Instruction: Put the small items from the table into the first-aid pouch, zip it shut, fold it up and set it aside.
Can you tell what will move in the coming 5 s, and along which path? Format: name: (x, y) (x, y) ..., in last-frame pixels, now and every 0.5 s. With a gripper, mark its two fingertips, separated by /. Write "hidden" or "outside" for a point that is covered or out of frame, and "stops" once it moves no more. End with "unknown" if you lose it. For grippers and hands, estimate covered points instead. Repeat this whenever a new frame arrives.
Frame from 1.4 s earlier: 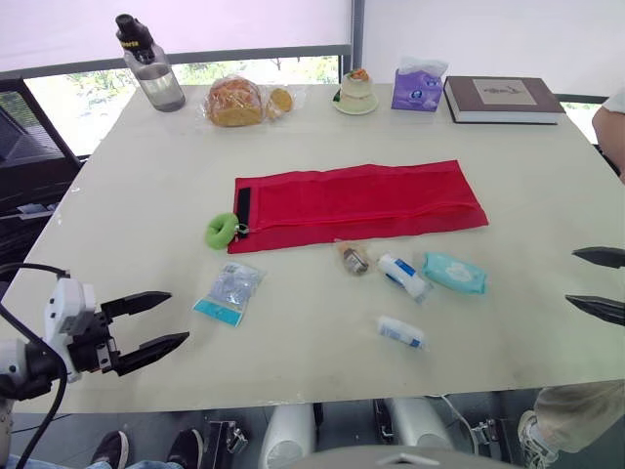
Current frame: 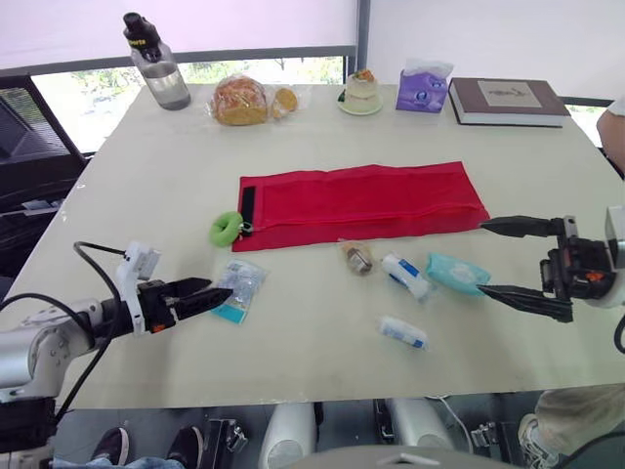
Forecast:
clear packet with teal header: (234, 291) (247, 289) (259, 287) (269, 285) (274, 285) (283, 282) (303, 255) (336, 225) (365, 201) (371, 206) (395, 215)
left gripper: (212, 281)/(233, 291) (229, 284)/(243, 291) (246, 287)/(252, 290) (261, 284)/(263, 286) (273, 273)/(275, 276) (281, 262)/(283, 265) (293, 234)/(295, 237) (322, 200)/(323, 203) (352, 174)/(353, 177) (355, 188)/(356, 191) (291, 180)/(320, 191)
right gripper: (479, 225)/(476, 286) (471, 224)/(467, 284) (463, 223)/(458, 283) (456, 220)/(449, 279) (452, 213)/(443, 272) (447, 207)/(434, 264) (434, 199)/(417, 244) (413, 200)/(387, 228) (376, 205)/(353, 210) (362, 207)/(360, 209) (387, 215)/(385, 217)

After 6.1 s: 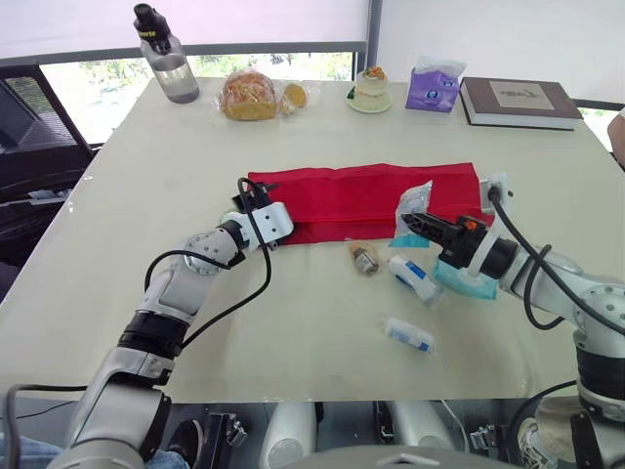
red first-aid pouch: (367, 202) (365, 202) (403, 205) (424, 200) (414, 195) (408, 201) (403, 204) (402, 204) (402, 204) (396, 202) (396, 202)
clear packet with teal header: (412, 216) (411, 218) (369, 248) (353, 237) (355, 231) (349, 235) (349, 231) (346, 231) (335, 241) (328, 239) (328, 239)
white bandage roll with blue label: (414, 278) (414, 278) (414, 278) (421, 283) (421, 286) (422, 286) (423, 288) (424, 288) hidden (422, 288) (423, 288)
small wrapped brown bottle: (364, 258) (364, 258) (370, 267) (372, 267) (369, 265) (368, 266) (367, 267) (366, 268) (358, 271) stops
left gripper: (276, 185)/(287, 221) (271, 207)/(277, 213) (323, 223)/(327, 227) (348, 205)/(350, 209) (342, 212)/(344, 216) (334, 223)/(336, 226) (325, 217)/(327, 220) (319, 218)/(322, 221) stops
right gripper: (403, 215)/(401, 217) (403, 216)/(401, 218) (361, 244)/(359, 246) (346, 232)/(344, 234) (350, 224)/(348, 226) (344, 230)/(342, 232) (343, 226)/(341, 228) (340, 225)/(338, 228) (326, 233)/(324, 236) (319, 232)/(317, 235) (319, 233)/(317, 236)

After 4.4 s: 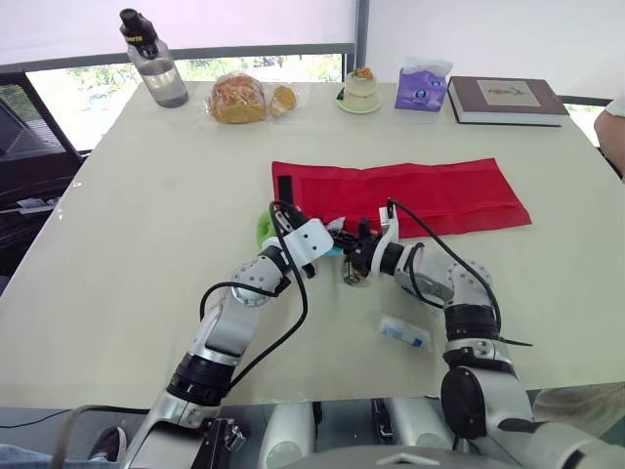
clear packet with teal header: (328, 238) (328, 239) (327, 236) (327, 231) (333, 227) (337, 227) (341, 228) (345, 230) (349, 232) (351, 230) (353, 228)
left gripper: (315, 222)/(318, 225) (315, 222)/(318, 225) (316, 219)/(319, 222) (326, 214)/(329, 217) (323, 217)/(326, 220) (325, 219)/(328, 222) (330, 219)/(333, 222) (334, 220)/(337, 223) stops
right gripper: (319, 232)/(317, 234) (319, 234)/(317, 236) (318, 232)/(316, 234) (318, 226)/(316, 229) (327, 218)/(325, 221) (333, 215)/(331, 218) (341, 218)/(338, 221) (349, 221)/(345, 224) (358, 224)/(353, 228) (366, 216)/(362, 219) (365, 219)/(362, 222)

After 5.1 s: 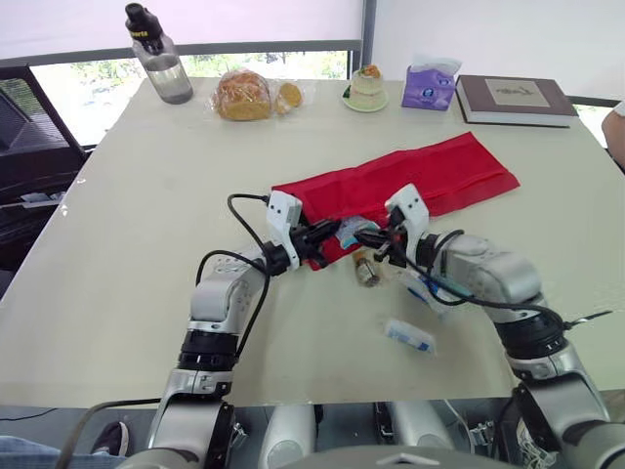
red first-aid pouch: (394, 195) (397, 196) (398, 197) (399, 201) (377, 204) (362, 203) (364, 204) (366, 204) stops
clear packet with teal header: (355, 229) (344, 222) (329, 211) (327, 213) (298, 208) (280, 201) (282, 201) (284, 201) (285, 200) (286, 195) (284, 195)
left gripper: (339, 220)/(341, 223) (343, 224)/(345, 227) (343, 224)/(345, 227) (338, 226)/(340, 229) (300, 221)/(302, 224) (283, 217)/(286, 223) (301, 206)/(308, 223) (320, 194)/(330, 224) (335, 190)/(345, 220) (344, 200)/(349, 212) (347, 203)/(350, 207)
right gripper: (356, 232)/(353, 234) (346, 231)/(343, 234) (343, 215)/(340, 218) (359, 218)/(356, 221) (404, 210)/(396, 217) (464, 212)/(442, 232) (469, 212)/(448, 239) (474, 213)/(453, 246) (480, 214)/(457, 251) (487, 218)/(460, 253) (490, 218)/(461, 252)

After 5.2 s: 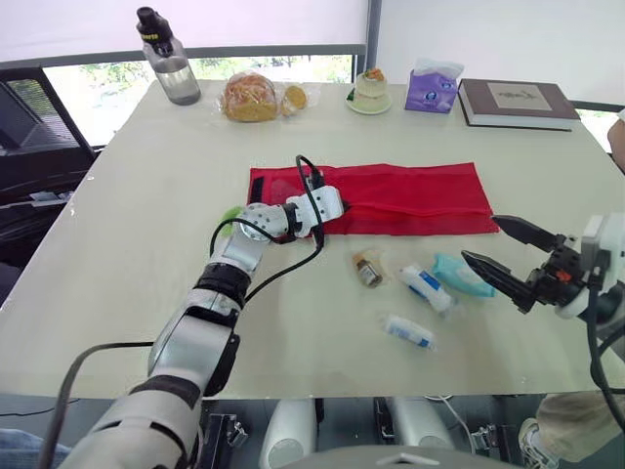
red first-aid pouch: (368, 200) (368, 204) (370, 205) (372, 205) (373, 205) (373, 205) (373, 205) (373, 205) (393, 209) (397, 219) (392, 220)
clear packet with teal header: (283, 195) (280, 199) (282, 200) (284, 201) (285, 202) (285, 202) (285, 202) (285, 202) (303, 209) (308, 223) hidden
white bandage roll with blue label: (428, 289) (428, 288) (428, 288) (428, 287) (428, 286) (426, 284) (422, 279) (416, 271) (415, 238) (396, 230) (385, 219)
left gripper: (347, 203)/(350, 206) (349, 205)/(351, 208) (351, 206)/(353, 208) (354, 206)/(356, 209) (356, 206)/(358, 209) (356, 206)/(358, 209) (357, 206)/(359, 209) (357, 206)/(359, 209) (380, 205)/(382, 208) (391, 218)/(393, 221) (388, 218)/(390, 221)
right gripper: (490, 217)/(461, 251) (529, 242)/(509, 284) (509, 258)/(486, 298) (489, 274)/(463, 311) (470, 287)/(444, 319) (456, 290)/(438, 307) (445, 287)/(434, 296) (436, 281)/(431, 287) (430, 248)/(426, 253) (400, 234)/(396, 238) (391, 227)/(383, 232)

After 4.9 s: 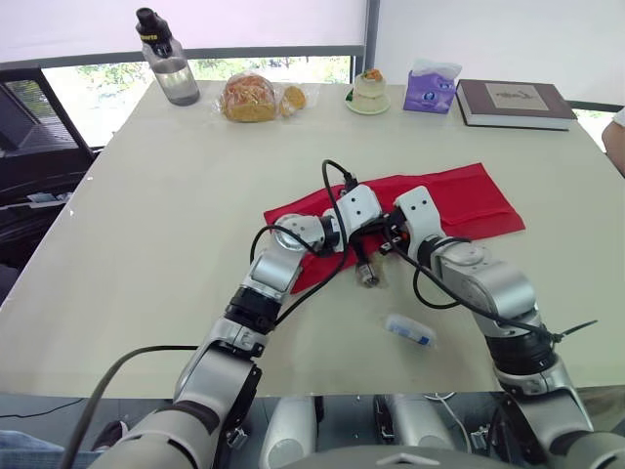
red first-aid pouch: (393, 220) (390, 220) (395, 221) (395, 223) (395, 225) (394, 226) (394, 226) (392, 226) (375, 217) (358, 209) (349, 202)
white bandage roll with blue label: (385, 219) (386, 222) (398, 217) (401, 218) (403, 219) (404, 220) (394, 217) (370, 216) (355, 208) (339, 201) (331, 195)
left gripper: (389, 218)/(391, 221) (387, 220)/(389, 223) (389, 216)/(391, 219) (386, 219)/(388, 222) (384, 222)/(386, 225) (384, 223)/(386, 227) (384, 224)/(386, 228) (381, 224)/(383, 228) (360, 216)/(362, 220) (340, 208)/(342, 212) (330, 204)/(332, 207)
right gripper: (389, 225)/(385, 229) (398, 236)/(378, 247) (411, 237)/(407, 240) (419, 232)/(415, 235) (427, 227)/(423, 230) (438, 234)/(435, 237) (407, 226)/(404, 229) (384, 226)/(381, 229) (453, 234)/(450, 251) (521, 242)/(519, 273) (607, 189)/(602, 220)

